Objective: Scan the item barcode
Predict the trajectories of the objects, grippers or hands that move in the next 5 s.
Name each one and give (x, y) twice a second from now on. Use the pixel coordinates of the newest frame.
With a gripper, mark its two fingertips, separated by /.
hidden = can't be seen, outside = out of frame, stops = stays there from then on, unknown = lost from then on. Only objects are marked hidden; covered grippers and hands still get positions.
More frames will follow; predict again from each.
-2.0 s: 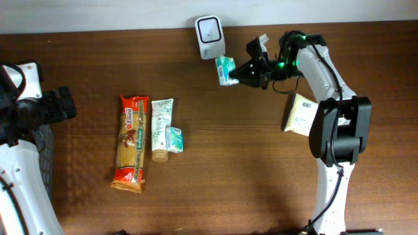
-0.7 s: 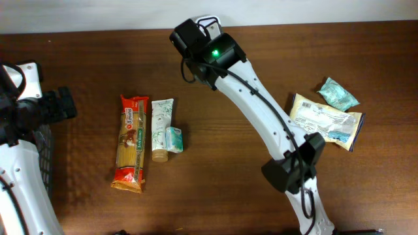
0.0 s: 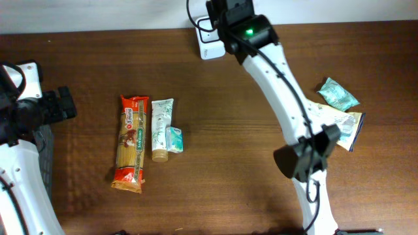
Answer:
small teal tissue pack: hidden hidden hidden (236, 47) (299, 94) (320, 109) stops
small teal tissue pack: (174, 140) (174, 140) (174, 140) (174, 140) (174, 140) (174, 140) (174, 140) (180, 139) (187, 138) (191, 137) (204, 138)
robot's right gripper: outside (213, 22)/(213, 22) (213, 27)/(213, 27) (251, 54)/(251, 54) (312, 104)/(323, 108) (249, 73)/(271, 76) (171, 126)/(190, 119) (167, 140)/(181, 135) (189, 135)/(189, 135) (191, 139)/(191, 139) (207, 134)/(207, 134)

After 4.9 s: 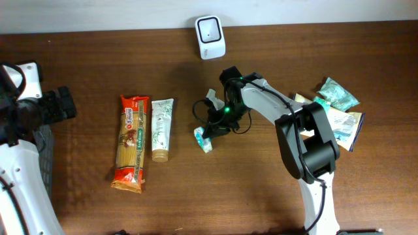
small teal tissue pack: (203, 139) (206, 137) (206, 137) (207, 138) (209, 136) (213, 129) (213, 129) (213, 129) (214, 117) (220, 83) (224, 46)
robot's right gripper: (203, 136)/(204, 136) (228, 121)/(240, 123) (206, 142)/(217, 140) (183, 142)/(190, 139) (185, 149)/(197, 145) (198, 128)/(211, 123) (215, 115)/(226, 110) (217, 121)/(227, 116) (219, 127)/(219, 127) (231, 75)/(231, 75) (227, 84)/(227, 84)

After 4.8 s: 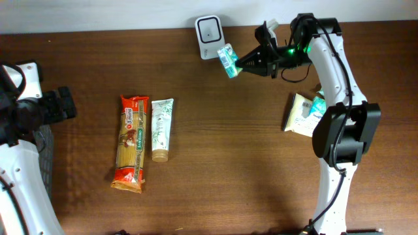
small teal tissue pack: (229, 61) (217, 23) hidden (211, 23) (264, 53) (324, 94) hidden (329, 104) stops
white tube with gold cap: (161, 129) (161, 129) (161, 129) (161, 129) (161, 129) (161, 129) (161, 129) (161, 129) (162, 131) (200, 128) (217, 123)
robot's right gripper: (235, 64)/(235, 64) (225, 46)/(225, 46) (221, 16)/(221, 16) (223, 25)/(223, 25) (276, 57)/(276, 57) (328, 102)/(328, 102) (285, 72)/(303, 76) (157, 114)/(183, 109) (155, 134)/(169, 133) (192, 134)/(195, 133) (231, 120)/(241, 114)

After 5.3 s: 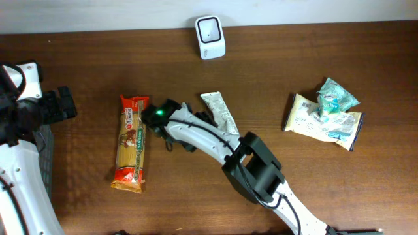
white tube with gold cap: (223, 120) (225, 116) (230, 107) (234, 99) (229, 99) (207, 112) (213, 132) (214, 131) (214, 131) (214, 131) (216, 119)
robot's right gripper: (200, 139)/(214, 125) (210, 139)/(218, 136) (242, 110)/(247, 106) (212, 98)/(238, 99) (215, 102)/(223, 105) (197, 138)/(197, 138) (222, 142)/(229, 136) (217, 124)/(230, 117) (227, 102)/(251, 91) (208, 132)/(224, 122) (215, 137)/(215, 136)

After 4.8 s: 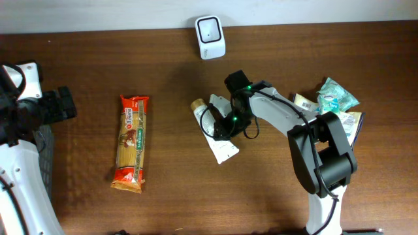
white tube with gold cap: (214, 131) (218, 100) (222, 69) (223, 28) (241, 47) (260, 74) (281, 99) (307, 114) (312, 117) stops
spaghetti packet with red ends: (131, 144) (131, 144) (131, 144) (131, 144) (131, 144) (131, 144) (131, 144) (131, 144) (131, 144) (129, 144) (152, 137)
robot's right gripper: (214, 138)/(220, 134) (222, 107)/(222, 107) (227, 83)/(227, 83) (231, 30)/(231, 30) (235, 42)/(236, 42) (223, 53)/(223, 52) (297, 106)/(297, 106) (294, 121)/(314, 125) (150, 96)/(173, 89) (122, 146)/(139, 136) (158, 131)/(158, 131)

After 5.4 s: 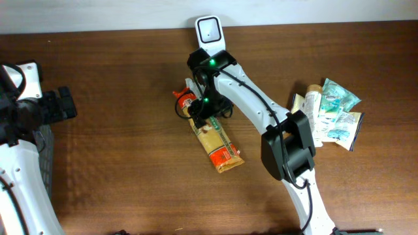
spaghetti packet with red ends: (208, 130) (209, 126) (231, 112) (221, 119) (238, 127) (230, 133) (226, 107) (223, 80) (209, 60) (197, 37) (192, 14)
robot's right gripper: (196, 126)/(214, 116) (196, 143)/(207, 126) (225, 117)/(225, 117) (222, 118)/(223, 118) (240, 115)/(257, 112) (226, 125)/(234, 121) (226, 128)/(226, 128) (223, 76)/(223, 76) (214, 35)/(214, 35) (182, 35)/(182, 35) (192, 16)/(192, 16)

